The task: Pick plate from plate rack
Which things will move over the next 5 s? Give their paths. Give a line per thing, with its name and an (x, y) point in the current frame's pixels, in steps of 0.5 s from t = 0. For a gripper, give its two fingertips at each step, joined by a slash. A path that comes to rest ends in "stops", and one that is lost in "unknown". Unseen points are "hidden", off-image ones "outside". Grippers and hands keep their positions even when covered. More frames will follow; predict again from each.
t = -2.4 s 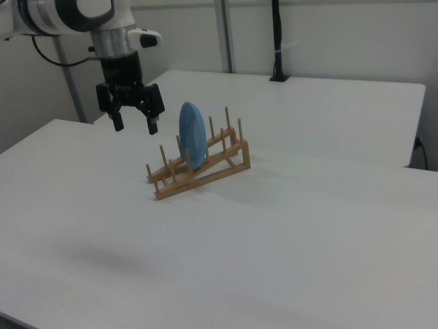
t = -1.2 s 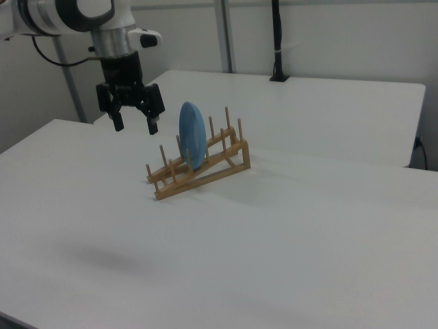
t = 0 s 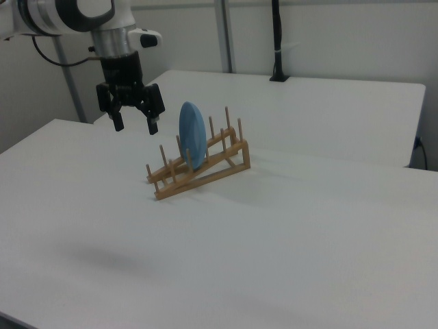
gripper: (154, 133)/(123, 130) (154, 133)/(123, 130) (154, 133)/(123, 130) (162, 128)/(131, 126) (183, 123)/(154, 121) (192, 122)/(163, 121) (197, 122)/(170, 121) (207, 127)/(191, 127) (206, 135)/(191, 136) (207, 135)/(197, 136) (206, 138)/(200, 138)

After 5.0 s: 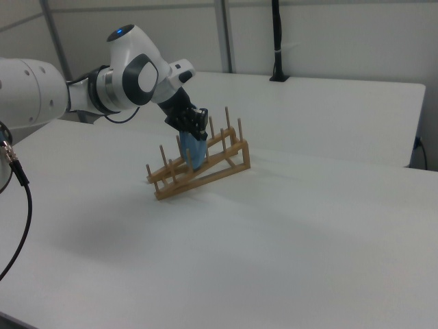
blue plate: (193, 136) (188, 136) (187, 128) (188, 116) (181, 113) (143, 141) (119, 177) (96, 214) (85, 238) (89, 242) (89, 242)
gripper: (206, 138)/(201, 138) (205, 138)/(203, 138) (209, 129)/(208, 129) (215, 114)/(214, 114) (204, 114)/(203, 114) (172, 143)/(171, 143) (134, 184)/(132, 184) (125, 222)/(124, 222) (122, 242)/(121, 242) (132, 238)/(121, 237) (151, 199)/(118, 198)

